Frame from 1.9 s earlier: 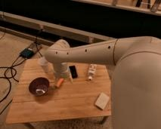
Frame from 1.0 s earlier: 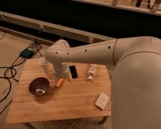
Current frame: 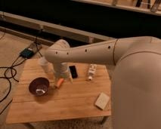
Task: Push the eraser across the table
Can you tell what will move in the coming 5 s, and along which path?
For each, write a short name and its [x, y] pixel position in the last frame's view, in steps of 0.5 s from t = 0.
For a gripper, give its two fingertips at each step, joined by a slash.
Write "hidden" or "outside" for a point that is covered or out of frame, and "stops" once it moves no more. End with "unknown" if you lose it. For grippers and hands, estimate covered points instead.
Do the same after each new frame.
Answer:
robot's right gripper: [57, 85]/[72, 84] [57, 85]/[72, 84] [57, 85]/[72, 84] [57, 85]/[72, 84] [57, 85]/[72, 84] [59, 84]/[74, 83] [66, 80]/[80, 78] [72, 76]/[85, 73] [75, 74]/[88, 71] [75, 73]/[87, 69] [75, 71]/[86, 68]

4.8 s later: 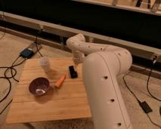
robot's right gripper: [75, 72]/[86, 68] [76, 70]/[86, 67] [74, 69]/[84, 65] [73, 67]/[82, 63] [72, 66]/[81, 61] [72, 66]/[81, 61] [72, 66]/[81, 61] [71, 66]/[80, 61] [71, 66]/[80, 61] stops

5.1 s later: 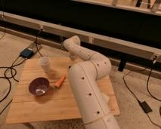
black eraser: [73, 72] [73, 72] [73, 72] [73, 72] [73, 72] hidden hidden [72, 84] [71, 88] [71, 91] [71, 94]
robot's right gripper: [71, 67]/[79, 61] [71, 67]/[79, 61] [71, 66]/[80, 59] [72, 66]/[80, 60] [72, 68]/[80, 61] [73, 70]/[80, 63] [72, 74]/[79, 66] [72, 78]/[79, 70] [72, 83]/[78, 75] [70, 85]/[77, 77] [70, 88]/[76, 79]

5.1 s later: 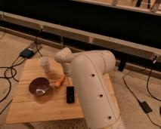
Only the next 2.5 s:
black eraser: [70, 95] [70, 98] [69, 102] [69, 103] stops
robot's right gripper: [70, 89]/[76, 80] [70, 93]/[77, 83] [71, 97]/[77, 87] [70, 102]/[77, 91] [69, 106]/[75, 95] [67, 108]/[73, 96]

